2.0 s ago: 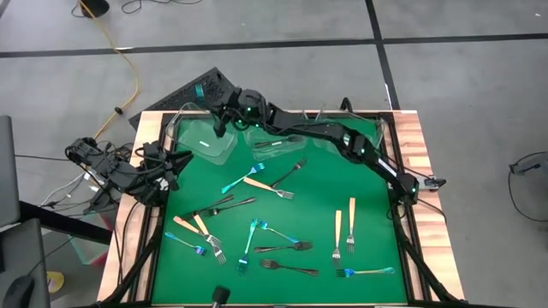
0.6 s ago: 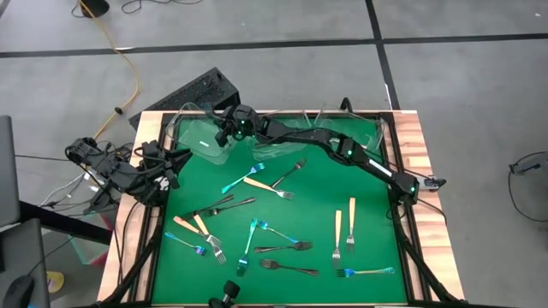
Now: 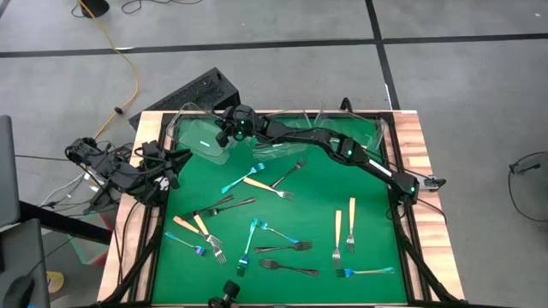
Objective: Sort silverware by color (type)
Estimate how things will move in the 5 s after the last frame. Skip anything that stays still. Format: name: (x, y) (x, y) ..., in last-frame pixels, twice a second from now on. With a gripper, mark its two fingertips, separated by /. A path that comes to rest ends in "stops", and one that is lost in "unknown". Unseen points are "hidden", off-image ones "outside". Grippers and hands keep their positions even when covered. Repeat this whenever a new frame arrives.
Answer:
iridescent blue fork: (221, 124) (217, 129) (212, 134) (208, 139) stops
robot's right gripper: (215, 123)/(216, 122) (214, 121)/(216, 119) (245, 85)/(247, 81) (312, 112)/(315, 108) (333, 151)/(335, 148) (362, 176)/(366, 173) (372, 194)/(381, 191) (361, 210)/(372, 208) (351, 213)/(361, 213) (345, 218)/(355, 217) (349, 221)/(355, 220)

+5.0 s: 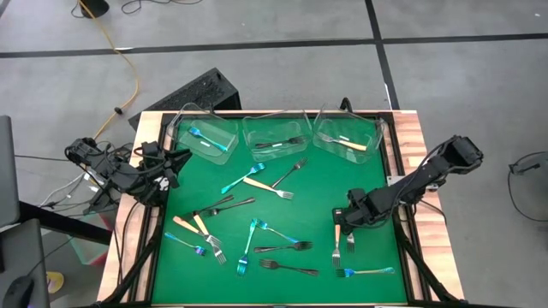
wooden-handled fork: (351, 224) (349, 218) (342, 196) (335, 164) (337, 151) (339, 139) (340, 139) (341, 137) (342, 133) (344, 134) (342, 138)
robot's right gripper: (349, 221)/(355, 220) (350, 219)/(353, 219) (336, 193)/(338, 192) (329, 140)/(331, 138) (340, 116)/(342, 114) (338, 129)/(340, 126) (340, 134)/(341, 131) (337, 132)/(339, 129) (339, 131)/(341, 129) (343, 133)/(344, 131) (341, 138)/(342, 136)

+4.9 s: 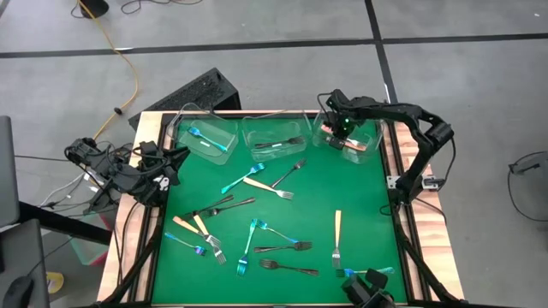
robot's right gripper: (341, 138)/(342, 135) (341, 141)/(343, 136) (338, 139)/(341, 134) (333, 125)/(337, 119) (305, 142)/(306, 136) (299, 201)/(299, 193) (299, 238)/(297, 229) (293, 250)/(292, 241) (296, 252)/(294, 244) (297, 249)/(295, 242) (302, 247)/(301, 240)

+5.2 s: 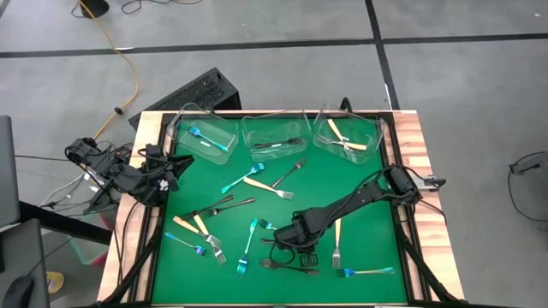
black fork: (289, 243) hidden hidden hidden hidden hidden hidden hidden hidden (283, 139) (281, 139)
robot's right gripper: (302, 247)/(302, 240) (303, 244)/(302, 243) (304, 233)/(304, 232) (298, 175)/(298, 174) (295, 121)/(295, 121) (291, 124)/(291, 124) (287, 128)/(287, 127) (285, 127)/(285, 127) (290, 132)/(290, 132) (290, 136)/(290, 135) (289, 138)/(289, 137)

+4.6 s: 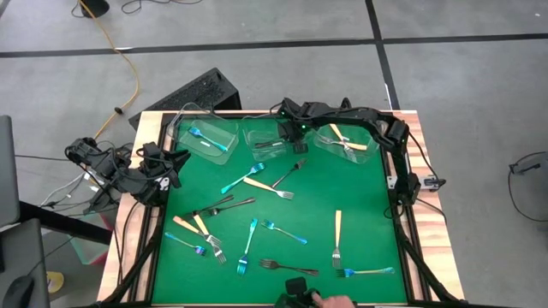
robot's right gripper: (289, 138)/(289, 137) (290, 138)/(289, 137) (290, 138)/(289, 136) (284, 131)/(283, 129) (275, 134)/(275, 132) (268, 178)/(267, 176) (306, 225)/(306, 222) (344, 262)/(345, 259) (364, 276)/(365, 274) (359, 276)/(361, 266) (359, 280)/(360, 267)

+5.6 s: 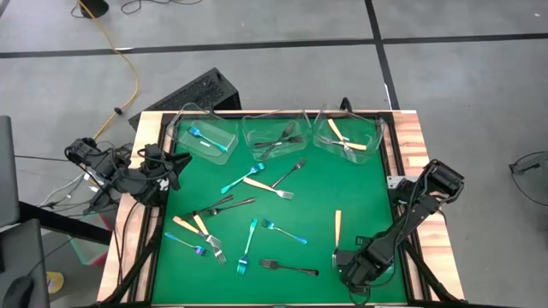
iridescent blue fork: (365, 272) (366, 271) (352, 251) (313, 218) (268, 184) (233, 152) (223, 130) (226, 121) (226, 122) (224, 124) (217, 130)
wooden-handled fork: (337, 239) (338, 227) stops
robot's right gripper: (360, 274)/(361, 268) (359, 271)/(359, 270) (343, 260)/(343, 259) (304, 210)/(304, 209) (254, 174)/(254, 173) (216, 149)/(216, 148) (209, 127)/(209, 126) (217, 123)/(217, 122) (222, 123)/(222, 123) stops

